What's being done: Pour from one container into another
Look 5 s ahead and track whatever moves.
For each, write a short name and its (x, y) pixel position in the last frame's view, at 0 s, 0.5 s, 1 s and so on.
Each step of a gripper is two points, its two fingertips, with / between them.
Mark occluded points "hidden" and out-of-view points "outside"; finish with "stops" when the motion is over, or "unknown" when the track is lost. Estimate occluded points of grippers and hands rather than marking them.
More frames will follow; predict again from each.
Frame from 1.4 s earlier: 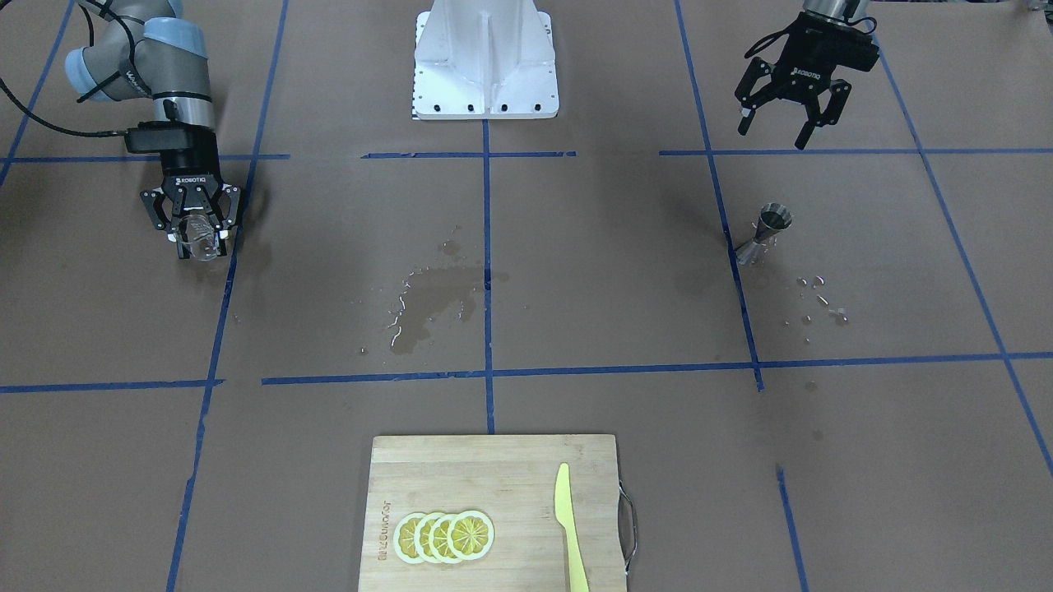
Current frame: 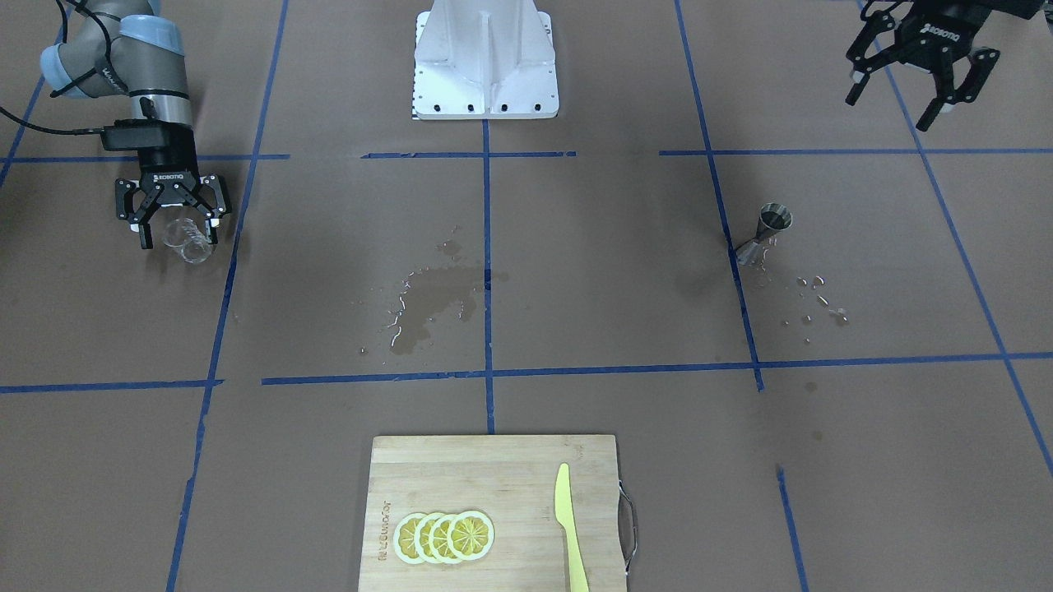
robot's left gripper: (911, 132)/(845, 109) (960, 124)/(889, 98) (961, 132)/(890, 107) (958, 143)/(887, 117) (956, 150)/(885, 123) (955, 156)/(884, 129) (954, 157)/(883, 130) (951, 157)/(881, 130) (967, 172)/(899, 142) (1043, 195)/(970, 169) outside
robot's right gripper: (213, 246)/(152, 250) (214, 223)/(157, 231) (236, 187)/(182, 200) (251, 152)/(199, 171) (273, 115)/(221, 141) (285, 120)/(225, 143) (243, 134)/(172, 145) (192, 142)/(116, 150) (137, 148)/(58, 157) (91, 153)/(11, 159) (18, 160)/outside

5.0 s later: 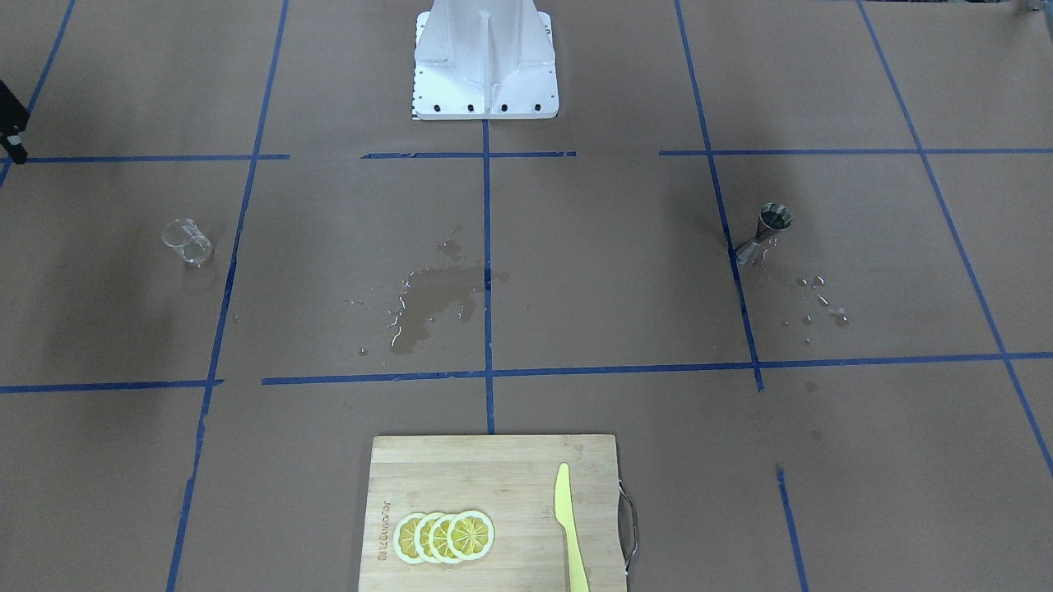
robot's right gripper: (23, 159)/outside outside outside outside outside outside outside outside outside outside outside

